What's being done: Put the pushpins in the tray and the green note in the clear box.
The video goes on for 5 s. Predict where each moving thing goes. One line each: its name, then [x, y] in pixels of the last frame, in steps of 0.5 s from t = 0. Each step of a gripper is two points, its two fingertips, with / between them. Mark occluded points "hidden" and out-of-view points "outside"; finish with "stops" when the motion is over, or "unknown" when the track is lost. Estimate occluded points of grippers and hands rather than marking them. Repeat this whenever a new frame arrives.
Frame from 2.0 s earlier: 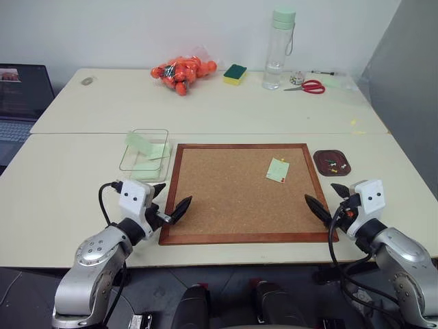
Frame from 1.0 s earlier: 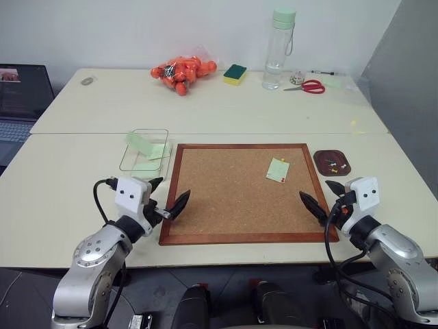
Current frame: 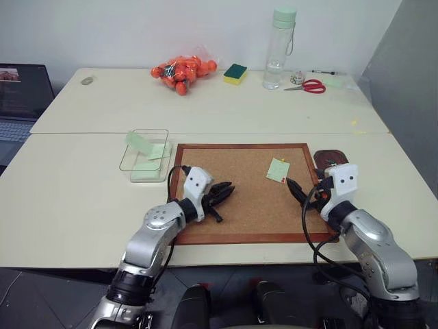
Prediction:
yellow pushpin: [283, 160] [284, 160] [285, 162] [284, 161] hidden hidden hidden hidden hidden [331, 157] [332, 157]
left gripper: [232, 182]/[235, 186] [246, 183]/[248, 185] stops
right gripper: [286, 178]/[314, 169] [276, 171]/[302, 163] [274, 164]/[296, 159] [276, 162]/[289, 160] [281, 158]/[288, 157] [285, 155]/[289, 154] [297, 155]/[300, 154] [322, 155]/[324, 154] [325, 157]/[336, 154] [294, 168]/[311, 161] [274, 177]/[292, 167]

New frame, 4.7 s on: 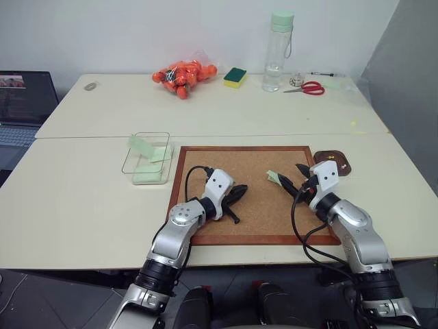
green paper note: [277, 178] [281, 174] [283, 171] stops
right gripper: [277, 173]/[296, 164] [272, 179]/[290, 168] [268, 183]/[286, 172] [276, 180]/[286, 174] [281, 178]/[285, 176] [282, 176]/[284, 174] [282, 172]/[284, 170] [297, 166]/[300, 164] [312, 161]/[315, 159] [329, 161]/[335, 159] [327, 162]/[338, 158]

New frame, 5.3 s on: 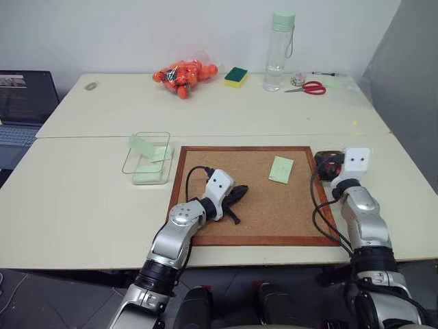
green paper note: [281, 170] [281, 170] [282, 170] [281, 170] [281, 170] [283, 160] [281, 166] [272, 176] [260, 185] stops
left gripper: [247, 186]/[248, 188] [247, 186]/[249, 188] [248, 186]/[249, 188] [247, 186]/[248, 188] [248, 186]/[249, 188] [248, 186]/[250, 188] [245, 171]/[246, 182] [253, 159]/[251, 182] [265, 175]/[260, 195] [261, 182]/[260, 185] [258, 183]/[258, 186]
right gripper: [316, 164]/[331, 157] [267, 178]/[288, 164] [259, 181]/[276, 169] [263, 174]/[268, 170] [266, 173]/[268, 171] [266, 162]/[268, 160] [264, 173]/[266, 171] [257, 186]/[258, 183] [246, 197]/[247, 194] [244, 194]/[244, 191] [247, 181]/[247, 178]

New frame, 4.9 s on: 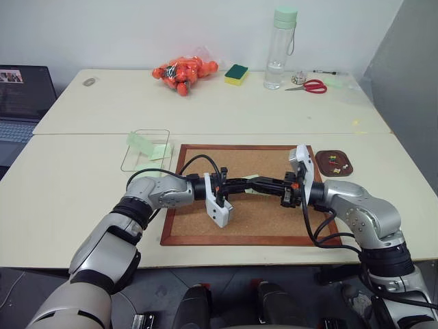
green paper note: [257, 184] [257, 183] [257, 174] [263, 142] [273, 164] [264, 193] [266, 202] [264, 201] [264, 200] [262, 196] [259, 198]
left gripper: [259, 182]/[258, 185] [256, 183]/[256, 187] [255, 183]/[255, 187] [256, 179]/[256, 181] [254, 176]/[253, 181] [254, 171]/[251, 189] [259, 186]/[255, 204] [259, 187]/[255, 205] [262, 194]/[258, 209] [262, 200]/[260, 205] [260, 201]/[259, 203]
right gripper: [246, 183]/[246, 180] [250, 173]/[251, 170] [256, 160]/[256, 157] [266, 129]/[267, 127] [260, 150]/[260, 147] [252, 184]/[253, 181] [252, 189]/[253, 187] [255, 194]/[256, 192] [254, 195]/[255, 192] [254, 194]/[255, 191] [255, 185]/[256, 182]

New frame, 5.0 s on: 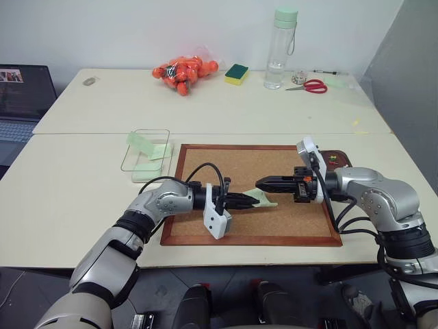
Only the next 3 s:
green paper note: [259, 198] [254, 188] [278, 170] [272, 174] [271, 175] [244, 153] [204, 128]
left gripper: [260, 201]/[259, 203] [256, 191]/[255, 194] [272, 174]/[273, 178] [267, 178]/[268, 181] [266, 179]/[267, 182] [240, 156]/[242, 159] [201, 133]/[205, 135]
right gripper: [255, 185]/[256, 182] [261, 161]/[262, 159] [337, 136]/[344, 130] [331, 147]/[346, 141] [325, 152]/[346, 144] [293, 164]/[312, 148] [268, 172]/[283, 151]

